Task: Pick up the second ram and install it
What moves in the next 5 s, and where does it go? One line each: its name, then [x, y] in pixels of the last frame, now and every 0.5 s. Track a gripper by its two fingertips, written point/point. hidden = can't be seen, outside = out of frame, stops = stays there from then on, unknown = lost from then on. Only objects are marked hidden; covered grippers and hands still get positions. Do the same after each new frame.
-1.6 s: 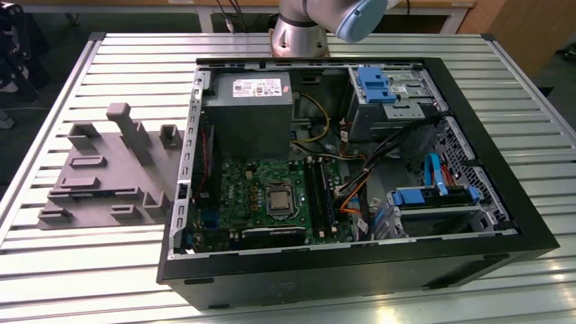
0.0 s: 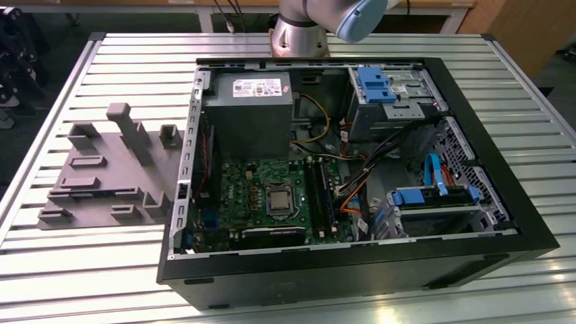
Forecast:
gripper: [43, 119]/[38, 130] [44, 121]/[36, 136] [45, 125]/[37, 140] [46, 127]/[39, 142] [46, 127]/[39, 142] [47, 128]/[39, 143] [48, 132]/[40, 147] [50, 138]/[42, 153] [52, 143]/[44, 159] [55, 149]/[48, 164] [60, 152]/[52, 168]

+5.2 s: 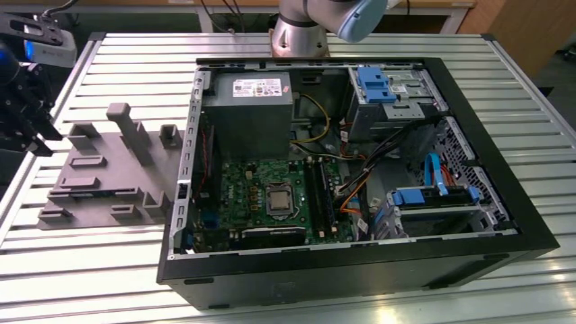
gripper: [61, 154]/[53, 169] [62, 156]/[55, 171] [63, 156]/[55, 171] [66, 163]/[58, 178] [71, 170]/[64, 185] [71, 170]/[64, 185] [74, 174]/[67, 189] [76, 178]/[70, 193] [79, 182]/[73, 196] [82, 184]/[76, 199] [84, 186]/[78, 200]

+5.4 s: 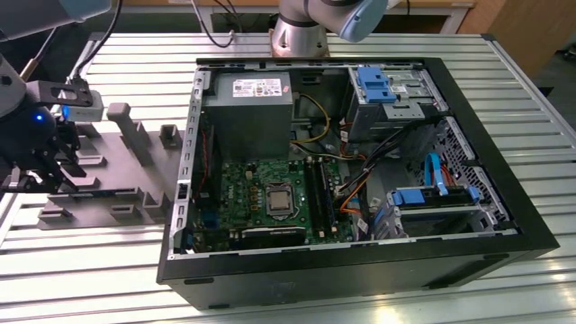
gripper: [85, 187]/[79, 202] [89, 190]/[83, 205] [91, 192]/[85, 207] [92, 194]/[87, 208] [94, 195]/[90, 209] [96, 197]/[91, 210] [96, 199]/[93, 209] [98, 200]/[94, 209] stops

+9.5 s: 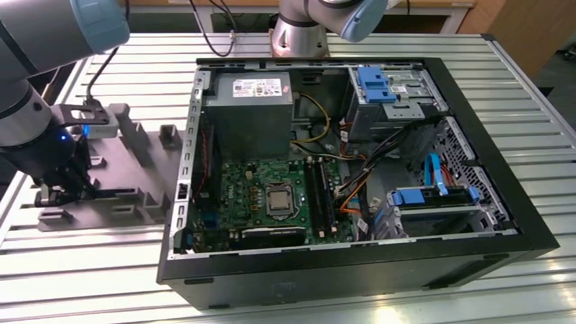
RAM stick: [93, 193] [92, 193] [91, 192] [89, 192] [88, 191] [86, 188] [82, 184] [79, 180] [76, 176] stops
gripper: [97, 204]/[96, 206] [97, 204]/[96, 206] [97, 204]/[96, 206] [96, 204]/[96, 206] [94, 202]/[94, 204] [91, 199]/[90, 201] [87, 196]/[87, 198] [83, 192]/[82, 194] [79, 188]/[78, 190] stops

